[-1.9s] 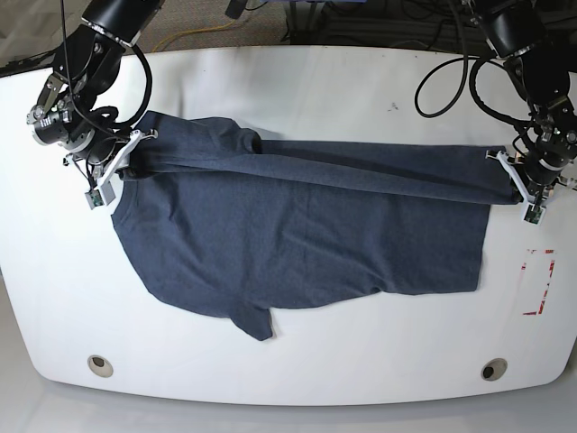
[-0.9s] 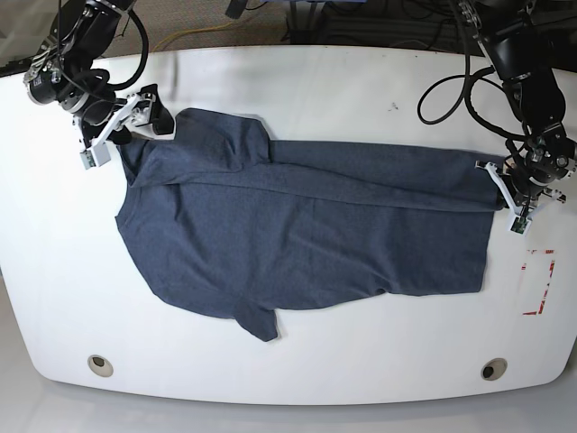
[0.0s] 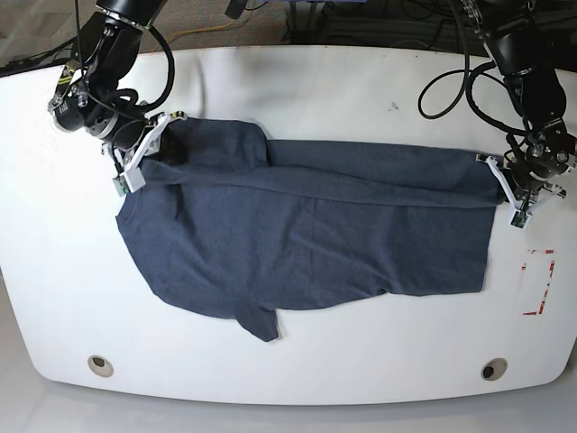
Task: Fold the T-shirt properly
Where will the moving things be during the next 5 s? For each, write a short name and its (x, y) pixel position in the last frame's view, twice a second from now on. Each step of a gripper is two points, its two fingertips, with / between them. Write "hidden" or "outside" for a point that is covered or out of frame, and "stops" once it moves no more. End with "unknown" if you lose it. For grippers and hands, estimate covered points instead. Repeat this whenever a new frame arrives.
dark blue T-shirt: (294, 221) (297, 225) (300, 225) (300, 225) (300, 225) (300, 226) (312, 180) (314, 163) stops
robot's left gripper: (504, 204)/(503, 204) (504, 206)/(503, 206) (508, 211)/(505, 210) (536, 240)/(493, 224) (534, 196)/(494, 181) (491, 188)/(488, 187) (517, 132)/(514, 131) (541, 130)/(506, 114) (560, 197)/(522, 182) (544, 240)/(507, 228) (545, 252)/(508, 245)
robot's right gripper: (180, 163)/(180, 163) (161, 211)/(161, 211) (156, 200)/(124, 209) (146, 160)/(123, 167) (154, 153)/(130, 158) (151, 155)/(148, 155) (151, 111)/(148, 112) (147, 94)/(110, 107) (140, 181)/(103, 191) (162, 248)/(130, 255) (191, 244)/(162, 249)

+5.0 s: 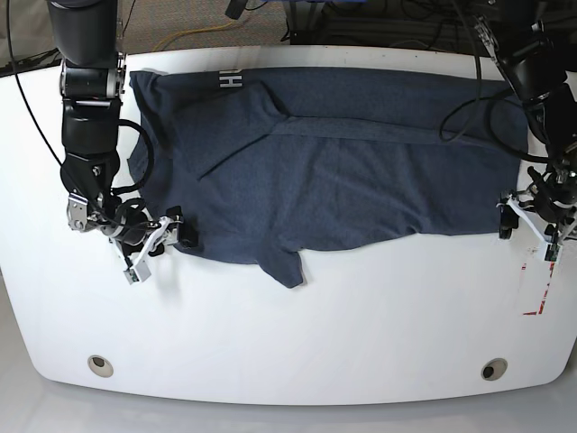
dark blue T-shirt: (314, 161) (314, 161) (314, 161) (316, 163) (318, 164) (321, 160) (321, 155) (312, 144) (307, 139) stops
robot's left gripper: (545, 252)/(508, 245) (541, 240)/(506, 238) (516, 232)/(482, 230) (502, 233)/(493, 232) (510, 257)/(508, 257) (508, 246)/(506, 246) (509, 227)/(508, 227) (507, 188)/(497, 182) (560, 175)/(522, 161) (523, 219)/(486, 197) (517, 194)/(485, 174)
robot's right gripper: (191, 244)/(162, 249) (195, 243)/(189, 244) (195, 242)/(193, 242) (195, 242)/(193, 243) (189, 248)/(187, 249) (157, 245)/(155, 246) (157, 183)/(154, 184) (167, 138)/(165, 139) (146, 131)/(116, 143) (154, 184)/(124, 196) (202, 195)/(176, 206)

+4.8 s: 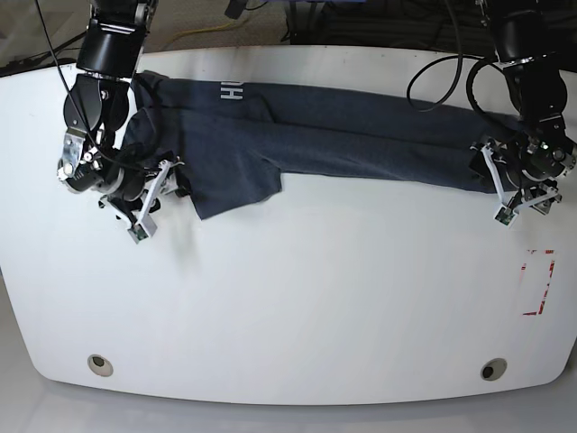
dark blue T-shirt: (307, 139) (308, 137) (308, 136) (307, 136) (311, 133) (309, 132) (309, 132) (316, 137) (328, 146) stops
robot's left gripper: (513, 207)/(478, 186) (517, 182)/(486, 163) (511, 164)/(482, 145) (510, 164)/(481, 145) (510, 164)/(480, 145) (510, 166)/(480, 148) (516, 191)/(483, 173) (524, 190)/(480, 172) (554, 182)/(511, 175) (540, 189)/(502, 186) (514, 187)/(509, 187)
robot's right gripper: (184, 195)/(157, 206) (218, 194)/(194, 204) (220, 198)/(219, 198) (188, 190)/(187, 190) (181, 134)/(180, 135) (144, 118)/(121, 124) (196, 120)/(162, 135) (214, 132)/(181, 144) (219, 136)/(187, 148) stops

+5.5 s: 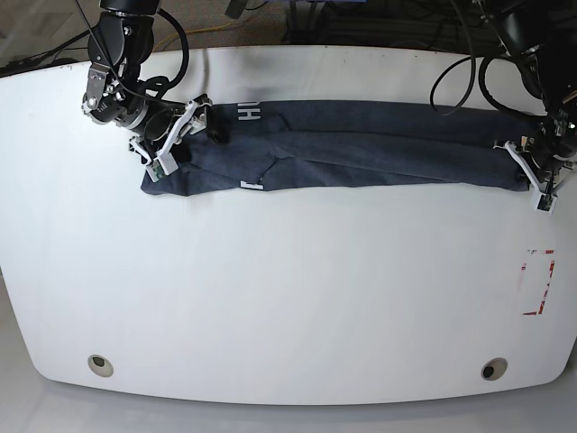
dark blue T-shirt: (331, 147) (327, 140) (327, 140) (329, 141) (329, 141) (329, 140) (325, 145) (296, 147) (287, 148) stops
robot's left gripper: (522, 185)/(521, 184) (534, 153)/(530, 152) (561, 144)/(530, 136) (569, 137)/(540, 135) (542, 134)/(516, 135) (522, 135)/(518, 135) (507, 153)/(503, 151) (386, 160)/(382, 155) (350, 175)/(340, 162) (303, 174)/(285, 143) (397, 209)/(371, 183)

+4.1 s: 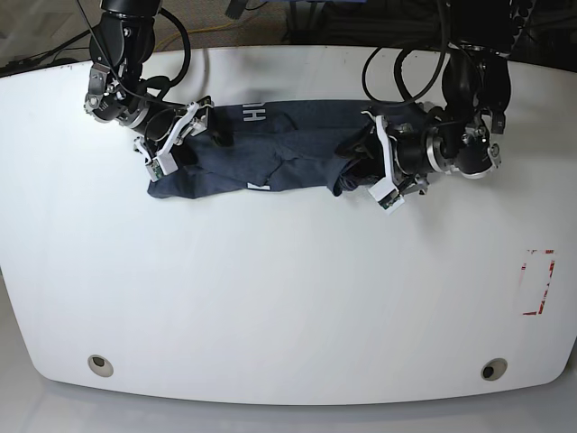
dark blue T-shirt: (287, 148) (285, 147) (284, 145) (282, 145) (279, 150) (276, 155) (263, 165) (243, 178) (245, 186) (237, 195) (236, 198)
robot's left gripper: (351, 177)/(338, 162) (298, 180)/(280, 145) (413, 188)/(387, 163) (415, 150)/(396, 133) (421, 148)/(403, 133) (422, 149)/(404, 134) (363, 171)/(346, 155) (307, 162)/(291, 146) (296, 161)/(280, 144) (297, 162)/(280, 146) (323, 182)/(304, 170)
robot's right gripper: (223, 140)/(193, 150) (223, 142)/(193, 152) (213, 139)/(182, 150) (141, 158)/(113, 154) (182, 156)/(156, 151) (205, 156)/(202, 156) (158, 185)/(153, 185) (168, 203)/(163, 204) (217, 212)/(211, 215) (267, 197)/(234, 225) (297, 186)/(266, 220)

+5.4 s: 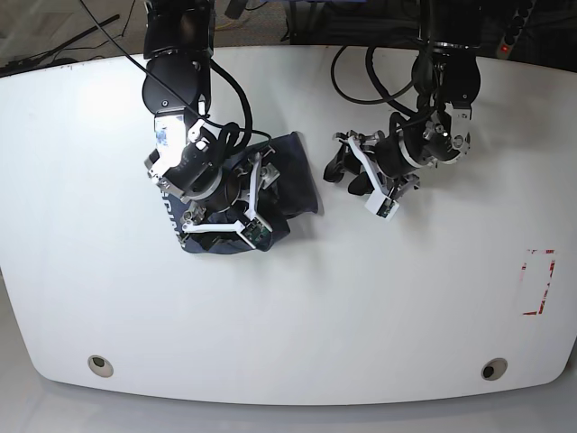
dark blue T-shirt: (239, 198) (239, 199) (239, 200) (245, 203) (251, 206) (246, 204) (249, 202) (252, 202) (262, 195) stops
robot's left gripper: (352, 197)/(332, 186) (325, 196)/(306, 184) (314, 197)/(295, 186) (308, 202)/(290, 192) (310, 200)/(292, 190) (349, 215)/(329, 203) (356, 232)/(336, 215) (270, 216)/(252, 195) (328, 206)/(312, 187) (368, 228)/(351, 209) (331, 169)/(317, 146)
robot's right gripper: (270, 204)/(236, 234) (254, 199)/(219, 222) (250, 205)/(245, 208) (289, 200)/(284, 204) (303, 202)/(286, 213) (286, 206)/(257, 227) (220, 241)/(187, 255) (195, 241)/(185, 244) (210, 221)/(201, 224) (201, 247)/(190, 251) (218, 260)/(208, 264)

